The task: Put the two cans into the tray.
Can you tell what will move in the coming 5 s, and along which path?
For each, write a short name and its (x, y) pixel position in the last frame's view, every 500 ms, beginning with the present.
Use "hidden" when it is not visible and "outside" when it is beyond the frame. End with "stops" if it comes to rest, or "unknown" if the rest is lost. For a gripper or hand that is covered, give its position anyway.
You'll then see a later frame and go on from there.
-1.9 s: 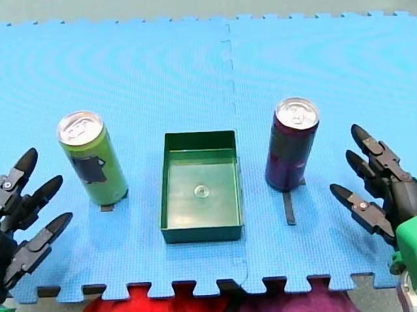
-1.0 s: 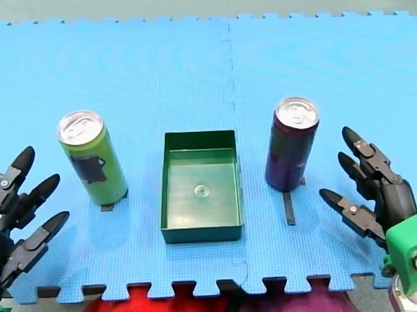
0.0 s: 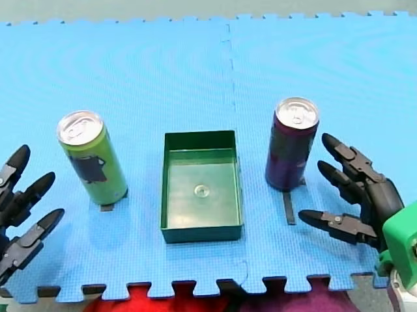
robot's left hand: (54, 192) (54, 191) (53, 190) (54, 190) (53, 189) (52, 191) (50, 192) (48, 194) stops
robot's right hand: (308, 188) (304, 180) (297, 173) (290, 169) (285, 163) (283, 162) (283, 162) (282, 159) (282, 159) (284, 159) (287, 150)

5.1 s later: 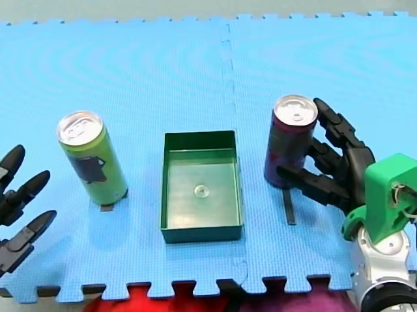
purple can: (290, 140) (289, 140) (289, 140) (284, 142) (283, 142) (284, 142) (284, 142) (284, 142) (284, 140) (286, 139) (287, 132)
robot's left hand: (45, 194) (45, 194) (45, 193) (45, 193) (43, 194) (42, 193) (40, 193) (40, 193) (40, 192) (38, 192) (37, 193)
robot's right hand: (287, 149) (285, 148) (282, 150) (274, 150) (273, 148) (273, 143) (273, 137) (272, 135) (275, 133) (279, 132) (280, 129)

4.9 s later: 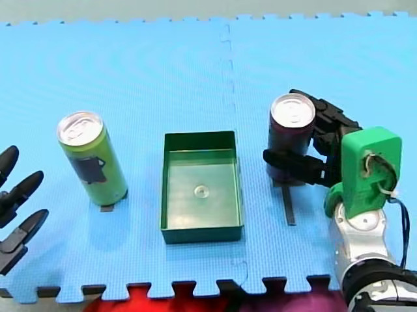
purple can: (289, 137) (279, 114) (271, 110) (259, 102) (253, 92) (251, 85) (241, 82) (229, 83) (214, 87) (212, 97) (206, 114)
robot's right hand: (281, 130) (274, 107) (264, 101) (253, 98) (247, 85) (247, 75) (234, 67) (223, 73) (205, 80) (198, 88) (193, 105)

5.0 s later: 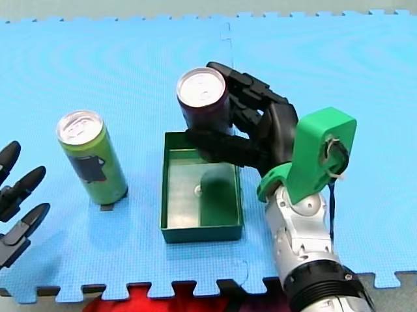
purple can: (206, 114) (206, 127) (206, 140) (205, 142) (205, 137) (203, 131) (200, 125) (206, 131) (211, 134) (209, 133) (208, 136)
robot's right hand: (193, 105) (190, 120) (192, 131) (190, 131) (191, 129) (189, 124) (186, 120) (193, 125) (197, 125) (195, 125) (194, 131)

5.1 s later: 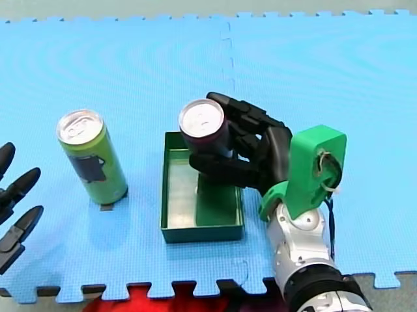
purple can: (208, 137) (211, 138) (214, 141) (214, 142) (213, 142) (205, 144) (197, 145) (192, 146) (189, 149) (186, 152) (186, 152)
robot's left hand: (33, 191) (30, 191) (29, 192) (29, 193) (30, 192) (30, 191) (29, 190) (28, 189) (26, 188) stops
robot's right hand: (195, 132) (197, 133) (201, 134) (201, 135) (201, 136) (197, 137) (184, 146) (179, 149) (175, 152) (177, 156) (180, 159)

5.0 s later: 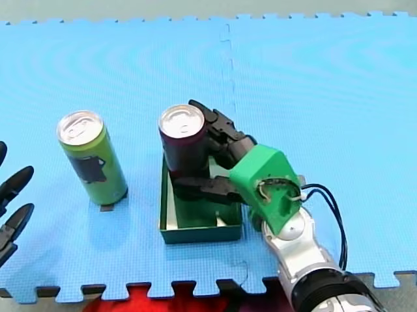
robot's left hand: (24, 189) (23, 189) (20, 188) (17, 186) (16, 184) (14, 182) (14, 181) (11, 182) (9, 182) (7, 183) (18, 184)
robot's right hand: (180, 159) (180, 157) (194, 142) (194, 143) (195, 142) (201, 144) (216, 149) (231, 144) (261, 141) (284, 146) (294, 143)

